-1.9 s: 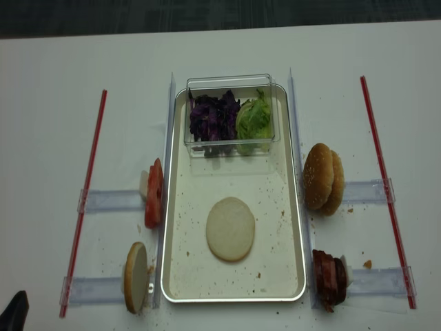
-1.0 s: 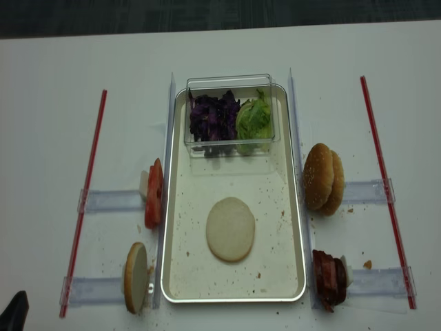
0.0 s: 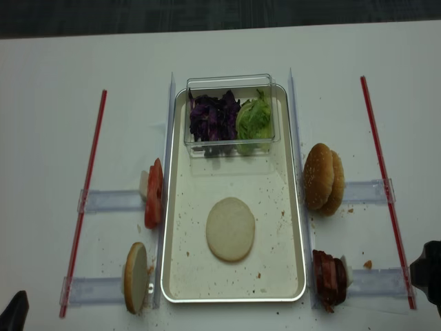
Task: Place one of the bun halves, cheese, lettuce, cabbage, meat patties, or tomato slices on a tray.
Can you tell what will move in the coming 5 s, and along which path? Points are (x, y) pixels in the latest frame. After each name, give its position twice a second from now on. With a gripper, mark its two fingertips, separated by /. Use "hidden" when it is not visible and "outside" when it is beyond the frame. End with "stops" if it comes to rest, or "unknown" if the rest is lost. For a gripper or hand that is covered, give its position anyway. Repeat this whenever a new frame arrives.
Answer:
right gripper: (412, 281)/(440, 281) (409, 285)/(440, 285) (409, 239)/(440, 239) (400, 177)/(440, 177) (383, 117)/(434, 118) (366, 99)/(413, 98) (325, 103)/(369, 98) (257, 112)/(295, 99) (234, 124)/(268, 108) (237, 131)/(267, 116) (243, 131)/(262, 121)

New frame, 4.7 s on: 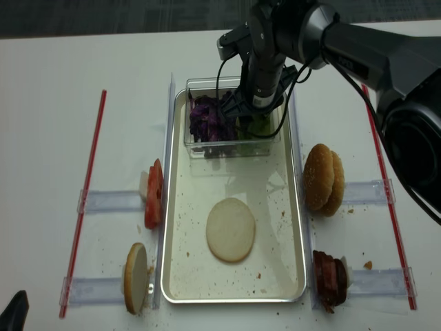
green lettuce leaf: (258, 116) (257, 118) (256, 111) (254, 87) (254, 80) (255, 77) (280, 111) (295, 136) (293, 141) (260, 182) (236, 213)
right gripper: (238, 132)/(266, 117) (246, 130)/(260, 123) (250, 116)/(256, 113) (250, 82)/(255, 79) (251, 74)/(256, 70) (254, 72)/(259, 69) (278, 105)/(284, 102) (296, 131)/(301, 128) (294, 141)/(299, 137) (259, 176)/(265, 172) (235, 206)/(240, 203)

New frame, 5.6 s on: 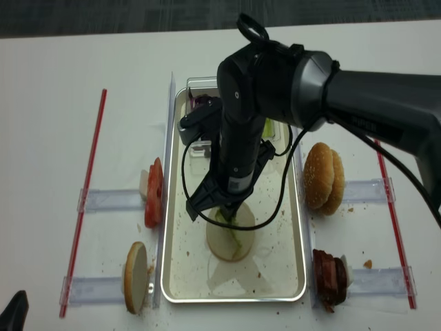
right gripper: (226, 219)/(232, 216) (220, 230)/(237, 216) (215, 240)/(243, 216) (208, 238)/(245, 206) (200, 218)/(240, 184) (192, 198)/(236, 161) (178, 148)/(228, 109) (177, 139)/(228, 100) (203, 116)/(247, 79) (282, 48)/(332, 30) (354, 14)/(409, 12)

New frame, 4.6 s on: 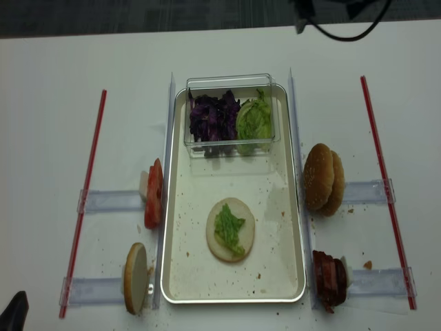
right gripper: (300, 33)/(351, 19) (365, 12)/(421, 13) (365, 62)/(423, 60) (394, 163)/(440, 163) (420, 244)/(440, 244) (423, 284)/(440, 284) outside outside outside outside outside

